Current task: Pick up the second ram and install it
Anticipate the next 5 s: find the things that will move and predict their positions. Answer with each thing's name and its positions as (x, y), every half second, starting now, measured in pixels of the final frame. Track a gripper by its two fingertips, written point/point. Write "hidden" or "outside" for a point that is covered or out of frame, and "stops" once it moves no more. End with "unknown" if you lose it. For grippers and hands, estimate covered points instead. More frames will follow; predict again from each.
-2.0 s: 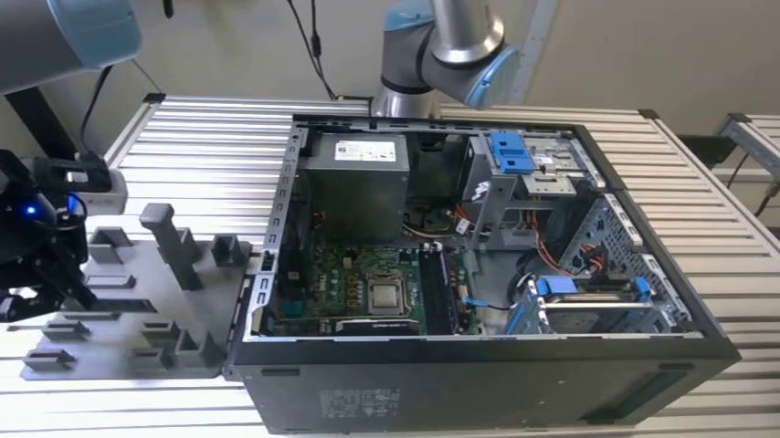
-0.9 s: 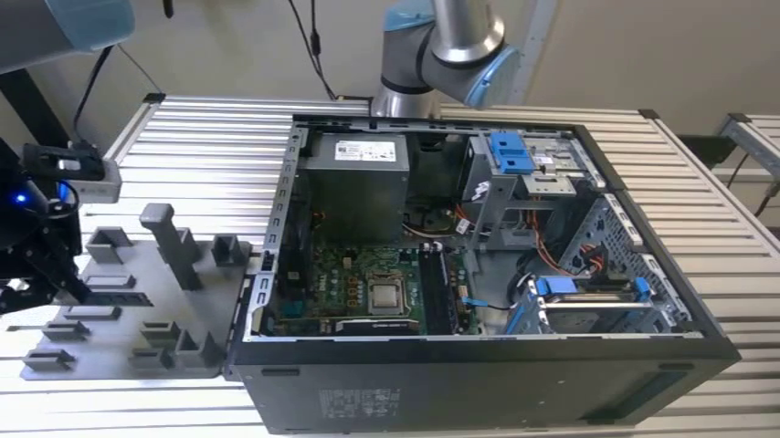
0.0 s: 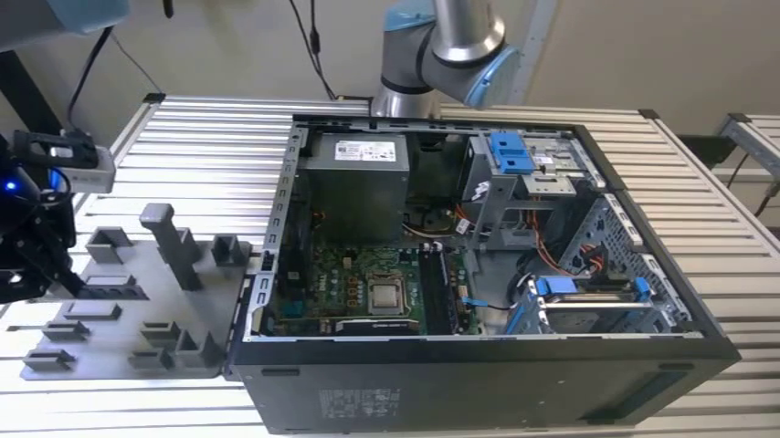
RAM stick: (82, 292) (80, 290) (77, 286) (74, 283) (71, 280) (68, 277) (65, 274) (62, 270) (60, 267) (57, 263) (53, 260)
gripper: (73, 285)/(71, 288) (70, 282)/(68, 285) (67, 279)/(65, 283) (64, 277)/(62, 280) (60, 274)/(58, 277) (56, 271)/(55, 275) (53, 268)/(51, 271) (49, 265)/(47, 268) (45, 262)/(44, 266) (42, 259)/(40, 263) (38, 256)/(36, 260)

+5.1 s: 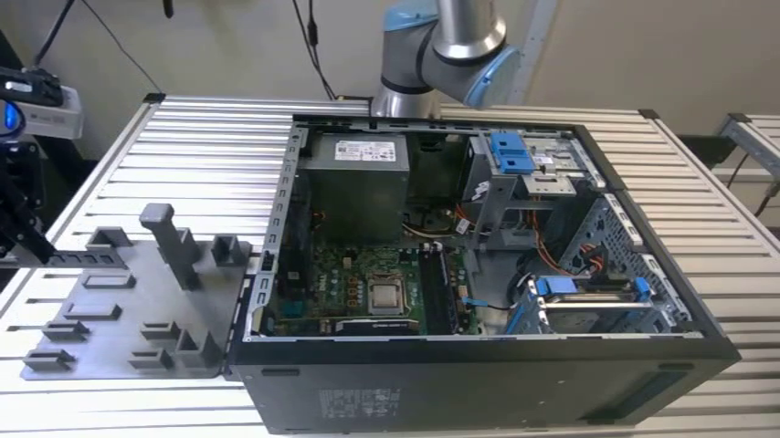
RAM stick: (52, 259) (49, 256) (46, 253) (43, 250) (41, 248) (39, 246) (38, 245) (33, 241) (27, 235) (20, 227) (13, 218)
gripper: (37, 255)/(35, 259) (33, 252)/(31, 256) (29, 249)/(27, 253) (26, 247)/(24, 250) (24, 245)/(22, 248) (22, 243)/(20, 246) (20, 241)/(18, 245) (15, 237)/(13, 241) (8, 232)/(6, 235) outside outside

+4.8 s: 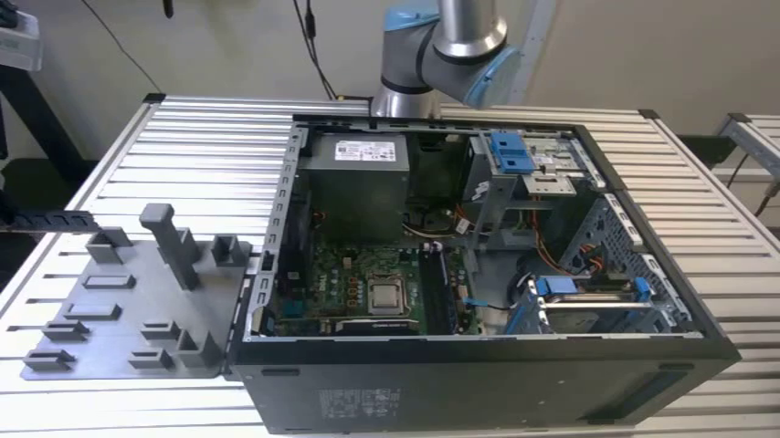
RAM stick: (16, 221) (8, 213) (3, 205) (0, 197) (0, 190) (0, 190) (2, 190) (7, 190) (12, 190) (17, 190) (25, 190)
gripper: outside outside outside outside outside outside outside outside outside outside (3, 190)/(1, 194)

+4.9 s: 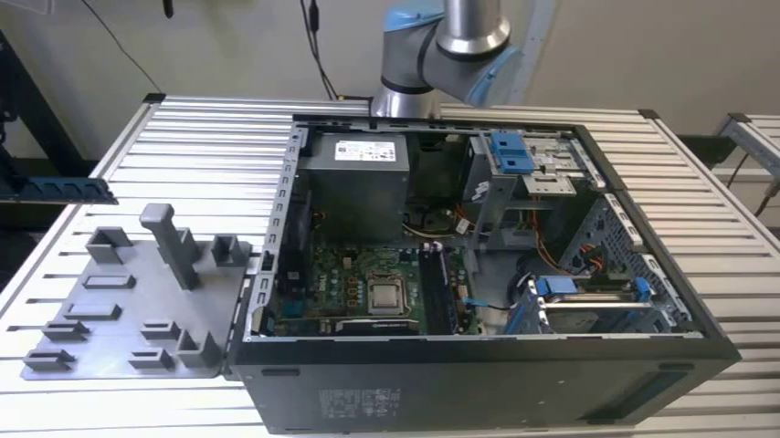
RAM stick: (22, 190) (36, 190) (49, 190) (62, 190) (75, 190) (90, 190) (106, 190) (126, 190) (148, 190) (171, 190) (191, 190)
gripper: (0, 190)/outside (15, 189)/(12, 193) (29, 189)/(27, 193) (44, 188)/(42, 192) (58, 188)/(56, 192) (74, 187)/(72, 191) (93, 186)/(91, 190) (114, 185)/(112, 189) (137, 184)/(136, 188) (162, 184)/(161, 187) (183, 183)/(182, 187)

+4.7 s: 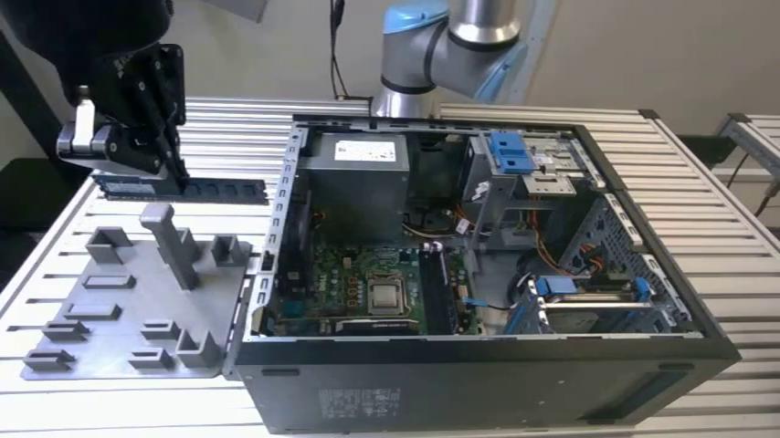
RAM stick: (180, 190) (198, 190) (215, 190) (231, 190) (249, 190) (268, 191) (287, 191) (308, 191) (327, 191) (347, 191) (367, 191)
gripper: (171, 183)/(170, 187) (191, 182)/(189, 186) (208, 182)/(207, 186) (225, 181)/(224, 185) (243, 180)/(242, 184) (262, 180)/(261, 183) (281, 179)/(280, 183) (305, 178)/(304, 182) (326, 177)/(326, 181) (348, 176)/(348, 180) (369, 175)/(369, 179)

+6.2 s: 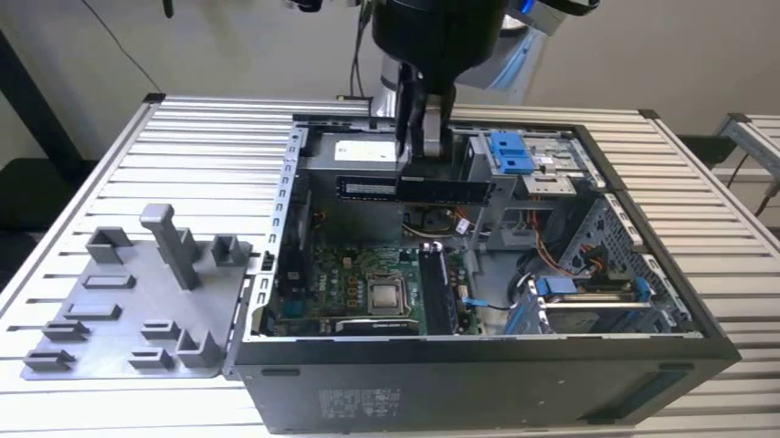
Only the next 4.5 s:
RAM stick: (414, 191) (431, 191) (446, 191) (459, 191) (474, 191) (487, 191) (491, 191) (492, 191) (491, 187) (490, 183)
gripper: (416, 173)/(417, 177) (434, 172)/(435, 176) (449, 172)/(449, 176) (463, 171)/(464, 175) (479, 171)/(480, 174) (495, 170)/(495, 173) (496, 170)/(497, 173) (496, 170)/(497, 173) (495, 165)/(496, 168) (491, 155)/(492, 159)

